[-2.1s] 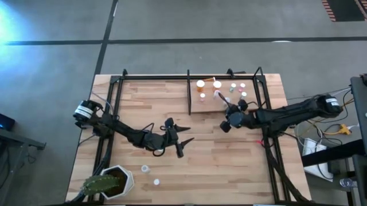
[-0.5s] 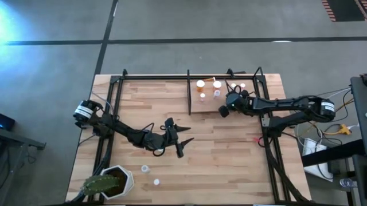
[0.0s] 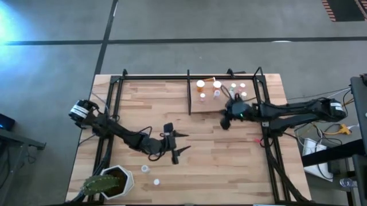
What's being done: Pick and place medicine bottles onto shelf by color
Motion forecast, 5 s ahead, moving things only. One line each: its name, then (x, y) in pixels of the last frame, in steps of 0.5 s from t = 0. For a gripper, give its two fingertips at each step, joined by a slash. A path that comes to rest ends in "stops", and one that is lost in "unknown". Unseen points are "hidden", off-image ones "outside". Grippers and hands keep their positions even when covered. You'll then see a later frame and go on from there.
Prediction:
green bottle with white cap: hidden hidden (160, 150) (169, 145) (192, 133) (206, 126) hidden hidden (205, 103) stops
robot's left gripper: (189, 136)/(191, 145) (162, 147)/(163, 156) (160, 147)/(163, 155) (164, 148)/(166, 152) (189, 145)/(189, 149) (211, 108)/(212, 111) (205, 99)/(207, 102) (206, 99)/(208, 102) (206, 94)/(210, 101) (208, 97)/(211, 106) (190, 155)/(187, 166)
robot's right gripper: (219, 112)/(219, 112) (220, 145)/(220, 145) (225, 151)/(225, 151) (224, 149)/(224, 149) stops

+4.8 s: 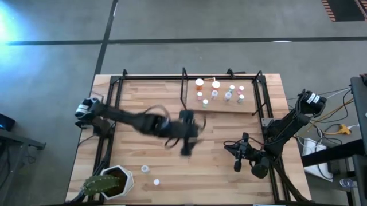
grey bottle with white cap: (146, 169) hidden hidden hidden hidden hidden hidden hidden (206, 140) stops
robot's left gripper: (202, 128)/(202, 139) (169, 168)/(167, 180) (142, 166)/(145, 175) (145, 164)/(147, 171) (160, 162)/(161, 167) (196, 139)/(196, 144) (202, 137)/(203, 142) (203, 136)/(204, 142) (204, 134)/(206, 142) (195, 137)/(197, 145) (189, 144)/(192, 152)
robot's right gripper: (225, 147)/(225, 147) (225, 148)/(225, 148) (225, 147)/(225, 147) (225, 147)/(225, 147) (225, 147)/(225, 147) (226, 150)/(226, 150) (229, 151)/(229, 151) (228, 150)/(228, 150) (226, 149)/(226, 149) (219, 152)/(221, 147) (207, 146)/(212, 138)

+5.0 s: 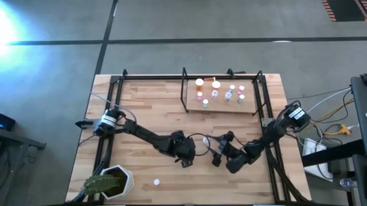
grey bottle with white cap: (206, 141) (206, 141) (216, 129) (217, 114) (217, 105) stops
robot's left gripper: (189, 144)/(192, 152) (191, 144)/(194, 152) (191, 144)/(194, 152) (192, 142)/(195, 151) (182, 146)/(184, 156) (164, 161)/(163, 172) (152, 178)/(151, 188) (159, 180)/(158, 186) (160, 180)/(159, 187) (160, 180)/(159, 186) (174, 174)/(174, 177)
robot's right gripper: (207, 146)/(212, 138) (204, 143)/(207, 137) (214, 129)/(216, 125) (215, 106)/(218, 103) (214, 105)/(219, 102) (215, 105)/(223, 98) (216, 120)/(222, 110) (218, 127)/(224, 117) (219, 130)/(224, 119) (224, 146)/(226, 133) (229, 159)/(228, 146)

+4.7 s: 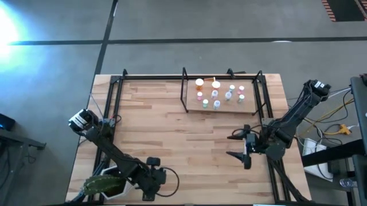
pink bottle with white cap: hidden hidden (138, 162) hidden (139, 161) (202, 141) hidden hidden (196, 154) (203, 146) (211, 136)
robot's left gripper: (161, 182)/(161, 185) (180, 166)/(180, 169) (139, 151)/(140, 155) (140, 157)/(144, 165) (159, 157)/(159, 158) (203, 144)/(203, 146) (195, 139)/(196, 140) (203, 151)/(204, 152) (199, 149)/(200, 155) (175, 138)/(179, 144) (175, 141)/(179, 147)
robot's right gripper: (227, 152)/(227, 138) (228, 161)/(228, 148) (225, 164)/(226, 152) (225, 165)/(226, 152) (222, 163)/(224, 151) (213, 163)/(217, 151) (214, 168)/(217, 154) (213, 170)/(214, 157) (212, 167)/(212, 154) (200, 159)/(201, 149) (197, 159)/(196, 155)

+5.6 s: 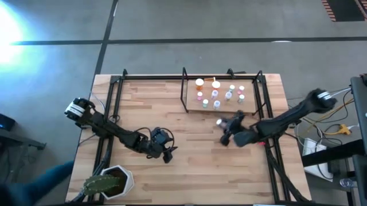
pink bottle with white cap: (220, 123) (222, 115) (223, 107) (224, 102) (225, 103) (226, 105) (225, 112) (224, 119) (221, 128) (220, 135) hidden
robot's right gripper: (217, 124)/(219, 121) (225, 105)/(227, 103) (225, 101)/(228, 99) (222, 101)/(224, 99) (221, 103)/(223, 100) (221, 104)/(224, 100) (223, 106)/(225, 103) (228, 110)/(230, 108) (221, 138)/(222, 135) (223, 141)/(224, 134) (216, 138)/(217, 131)

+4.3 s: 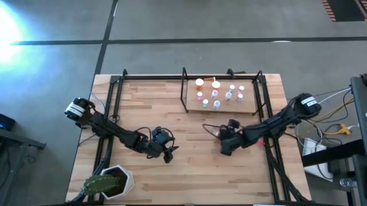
robot's right gripper: (221, 139)/(223, 134) (214, 140)/(215, 133) (218, 139)/(218, 131) (218, 134)/(218, 132) (230, 134)/(230, 134) (230, 138)/(230, 131) (225, 139)/(225, 132) (224, 140)/(224, 135) (230, 131)/(231, 128) (238, 110)/(240, 107) (241, 106)/(243, 103)

